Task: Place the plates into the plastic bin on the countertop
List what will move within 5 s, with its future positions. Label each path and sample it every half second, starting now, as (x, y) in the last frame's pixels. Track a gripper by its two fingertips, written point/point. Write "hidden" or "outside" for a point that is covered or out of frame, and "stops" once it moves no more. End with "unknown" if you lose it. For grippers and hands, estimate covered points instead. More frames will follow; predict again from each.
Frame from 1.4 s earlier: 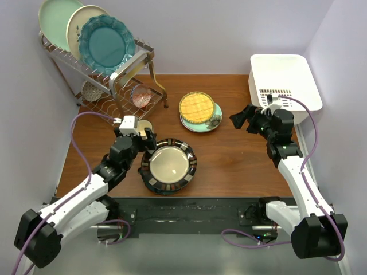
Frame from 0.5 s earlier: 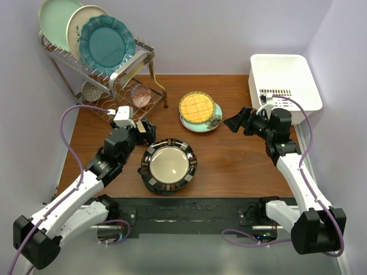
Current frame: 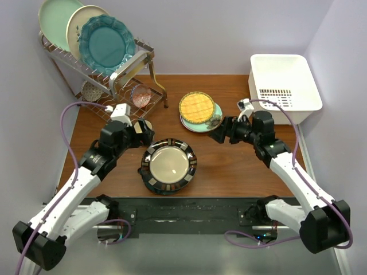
cream plate with dark striped rim: (169, 164) (169, 164) (169, 164) (169, 164) (170, 163) (171, 160) (177, 155) (180, 156) (182, 156) (183, 158) (185, 159)
robot's left gripper: (134, 133)/(153, 132) (140, 146)/(155, 144) (140, 152)/(156, 150) (140, 152)/(156, 150) (140, 151)/(155, 149) (139, 150)/(154, 148) (141, 147)/(156, 146) (152, 148)/(164, 148) (155, 156)/(165, 156) (161, 159)/(161, 159) (162, 159)/(163, 159)
robot's right gripper: (209, 134)/(222, 132) (199, 145)/(207, 145) (189, 155)/(194, 154) (187, 157)/(189, 157) (188, 154)/(188, 154) (188, 149)/(188, 149) (195, 144)/(195, 144) (201, 144)/(201, 144) (199, 145)/(200, 145) (200, 147)/(200, 147) (195, 153)/(196, 153)

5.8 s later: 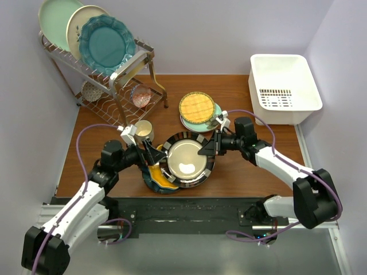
cream plate with dark striped rim: (187, 159) (188, 156) (188, 149) (188, 142) (191, 129) (196, 115) (200, 101) (211, 91) (225, 84) (236, 81) (245, 80)
robot's left gripper: (153, 154)/(165, 154) (149, 148)/(163, 148) (147, 146)/(162, 146) (146, 121)/(162, 123) (145, 118)/(162, 120) (145, 118)/(162, 120) (146, 121)/(163, 123) (147, 124)/(163, 127) (146, 126)/(163, 129) (146, 128)/(163, 131) (146, 132)/(162, 135)
robot's right gripper: (199, 152)/(199, 152) (200, 150)/(201, 150) (201, 146)/(202, 146) (200, 135)/(201, 135) (198, 124)/(199, 124) (203, 113)/(203, 113) (213, 99)/(213, 100) (223, 90)/(224, 90) (239, 88)/(240, 88) (247, 84)/(247, 84) (257, 87)/(257, 88)

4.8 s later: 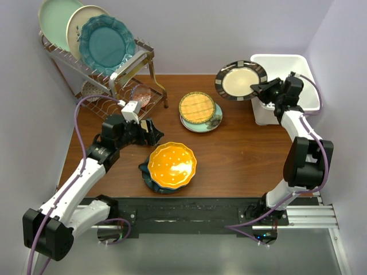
cream plate with dark striped rim: (241, 81) (250, 79) (257, 80) (271, 76) (284, 80) (288, 83) (282, 86) (280, 82) (280, 79) (279, 78) (276, 76)
white plastic bin: (284, 89) (284, 89) (284, 89) (284, 89) (284, 89) (284, 89) (282, 88) (280, 86) (279, 84) stops
robot's right gripper: (253, 86)/(253, 87) (261, 85)/(261, 86) (267, 87)/(267, 88) (281, 85)/(281, 86) (292, 90)/(292, 91) (296, 92)/(297, 93) (288, 94)/(289, 95) (287, 90)/(287, 91) (286, 87)/(286, 88) (286, 86)/(286, 86) (284, 83)/(285, 83)

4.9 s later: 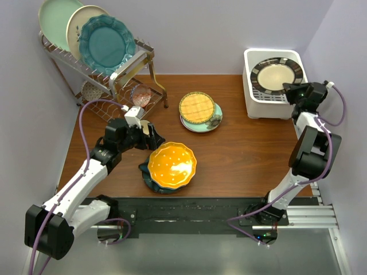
cream plate with dark striped rim: (276, 76) (276, 71) (272, 68) (270, 69) (277, 73) (278, 72) (276, 74) (275, 76) (277, 70) (277, 71) (273, 76)
robot's right gripper: (284, 84)/(285, 85) (284, 77)/(284, 77) (279, 77)/(279, 78) (277, 77)/(277, 78) (284, 85)/(284, 86) (283, 83)/(283, 84) (280, 84)/(280, 85) (280, 87)/(279, 88) (280, 81)/(280, 82) (281, 82)/(280, 83) (278, 86)/(278, 87)

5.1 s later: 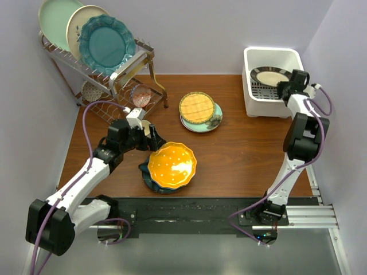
cream plate with dark striped rim: (272, 77) (265, 80) (259, 83) (258, 87) (259, 88) stops
white plastic bin: (276, 82) (271, 84) (268, 85) (268, 85) (269, 86) stops
robot's left gripper: (149, 138)/(165, 141) (149, 138)/(165, 141) (149, 138)/(165, 141) (149, 138)/(165, 141) (150, 139)/(165, 141) (150, 139)/(166, 142) (150, 139)/(166, 142) (149, 140)/(165, 142) (146, 142)/(162, 144) (144, 148)/(160, 149) (144, 152)/(160, 152)
robot's right gripper: (277, 86)/(277, 87) (263, 88)/(263, 89) (264, 92)/(265, 96) (262, 93)/(265, 106) (268, 89)/(271, 105) (280, 80)/(282, 97) (278, 69)/(281, 85) (257, 75)/(259, 78) (223, 110)/(223, 110) (199, 145)/(200, 145) (194, 153)/(197, 153)

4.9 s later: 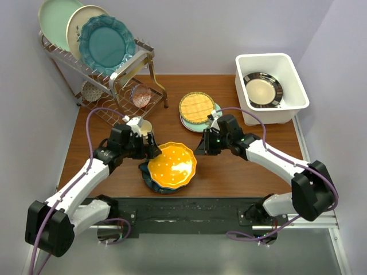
yellow polka-dot plate: (172, 166) (172, 166) (171, 166) (174, 166) (174, 165) (174, 165) (178, 163) (180, 162) stops
robot's left gripper: (144, 151)/(160, 152) (144, 153)/(161, 153) (145, 153)/(161, 153) (145, 153)/(161, 154) (145, 153)/(161, 153) (148, 153)/(159, 153) (148, 151)/(159, 152) (156, 153)/(165, 154) (162, 158)/(163, 158) stops
robot's right gripper: (195, 153)/(197, 153) (192, 155)/(197, 155) (192, 161)/(194, 161) (195, 160)/(197, 160) (195, 159)/(198, 158) (195, 158)/(196, 158) (199, 154)/(199, 154) (201, 153)/(202, 153) (201, 155)/(203, 155) (196, 156)/(201, 155) (195, 156)/(199, 156)

